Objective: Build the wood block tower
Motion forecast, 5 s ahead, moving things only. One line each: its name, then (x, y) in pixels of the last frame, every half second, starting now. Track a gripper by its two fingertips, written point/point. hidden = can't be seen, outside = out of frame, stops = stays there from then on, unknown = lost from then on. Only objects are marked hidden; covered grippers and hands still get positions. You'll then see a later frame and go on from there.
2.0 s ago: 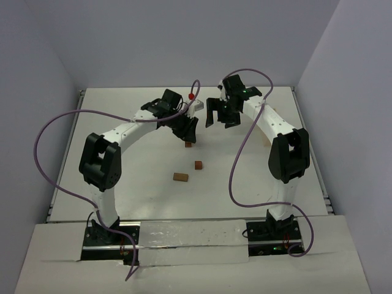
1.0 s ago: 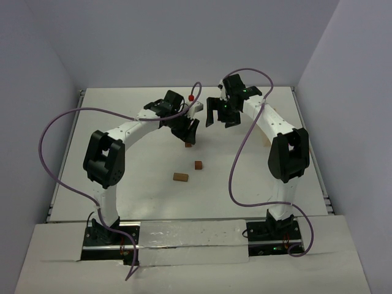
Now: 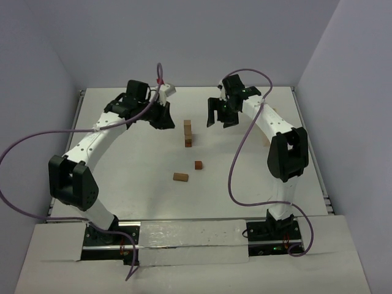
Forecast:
brown rectangular wood block: (181, 177) (181, 177) (181, 177) (181, 177) (181, 177) (181, 177) (181, 177) hidden hidden hidden (187, 121)
robot's left gripper: (175, 127)/(175, 127) (168, 122)/(168, 122) (167, 137)/(170, 139) (175, 167)/(176, 173) (182, 169)/(181, 176) (184, 175)/(182, 182) (184, 175)/(183, 181) (192, 162)/(193, 168) (202, 115)/(208, 117) (189, 115)/(195, 115) (185, 116)/(192, 115)
robot's right gripper: (208, 126)/(223, 127) (201, 120)/(216, 121) (208, 137)/(223, 136) (223, 132)/(238, 133) (227, 130)/(243, 131) (228, 129)/(243, 131) (228, 129)/(243, 131) (228, 129)/(243, 131) (229, 127)/(244, 129) (230, 125)/(247, 128) (230, 125)/(247, 128)

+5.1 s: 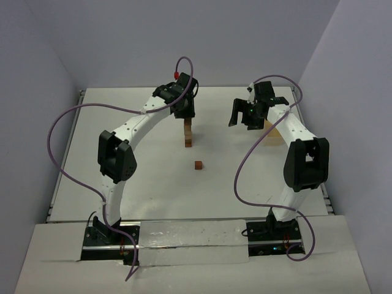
robot's left gripper: (185, 117)/(191, 117) (185, 121)/(191, 121) (184, 122)/(191, 122) (184, 121)/(190, 121) (184, 122)/(191, 121) (184, 123)/(192, 122) (181, 123)/(195, 122) (173, 112)/(188, 112) (157, 120)/(163, 120) (160, 124)/(165, 124) (160, 125)/(166, 124)
robot's right gripper: (230, 125)/(247, 128) (230, 125)/(247, 129) (230, 125)/(247, 129) (230, 125)/(247, 128) (230, 125)/(247, 128) (230, 125)/(247, 128) (229, 125)/(247, 128) (221, 125)/(239, 127) (206, 123)/(222, 123) (196, 126)/(212, 124) (195, 128)/(211, 126)

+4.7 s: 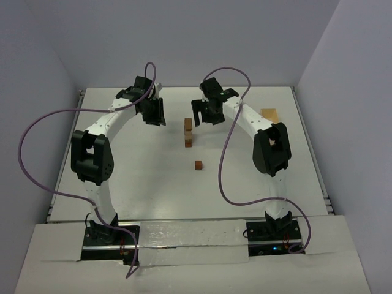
robot's left gripper: (160, 125)/(165, 124) (161, 125)/(166, 125) (161, 125)/(166, 124) (161, 125)/(166, 124) (164, 128)/(169, 127) (163, 129)/(168, 130) (164, 133)/(168, 136) (163, 135)/(167, 138) (162, 135)/(166, 137) (161, 132)/(166, 134) (182, 145)/(189, 154)
robot's right gripper: (196, 126)/(212, 124) (194, 127)/(210, 125) (192, 127)/(208, 124) (193, 128)/(210, 126) (202, 137)/(219, 133) (207, 163)/(215, 152) (200, 170)/(203, 156) (197, 165)/(198, 158) (198, 163)/(198, 163) (200, 161)/(200, 161) (199, 159)/(199, 159)

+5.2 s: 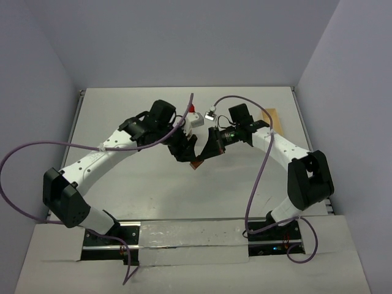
reddish-brown wood block: (197, 163) (198, 163) (197, 161) (197, 160) (197, 160) (197, 160) (197, 160) (197, 161) (194, 134) (188, 122) (186, 122)
robot's left gripper: (190, 150)/(196, 160) (193, 157)/(198, 165) (194, 153)/(198, 159) (196, 154)/(201, 160) (196, 154)/(200, 159) (196, 153)/(201, 159) (196, 154)/(200, 158) (195, 158)/(199, 162) (190, 122)/(196, 122) (183, 119)/(189, 119) (182, 118)/(188, 117)
robot's right gripper: (199, 158)/(199, 158) (200, 156)/(200, 156) (200, 154)/(200, 154) (200, 154)/(200, 154) (200, 154)/(200, 154) (200, 153)/(200, 153) (200, 152)/(201, 153) (205, 128)/(209, 136) (228, 110)/(238, 116) stops

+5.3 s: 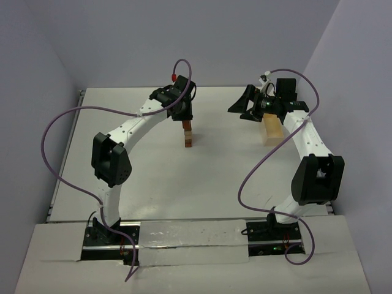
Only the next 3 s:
robot's left gripper: (183, 119)/(189, 119) (183, 119)/(190, 119) (184, 119)/(190, 119) (184, 119)/(191, 119) (181, 119)/(194, 119) (178, 112)/(198, 114) (140, 123)/(159, 124)
robot's right gripper: (229, 110)/(240, 116) (228, 110)/(239, 116) (228, 110)/(239, 116) (228, 110)/(239, 116) (228, 111)/(239, 117) (226, 113)/(237, 118) (231, 123)/(248, 123)

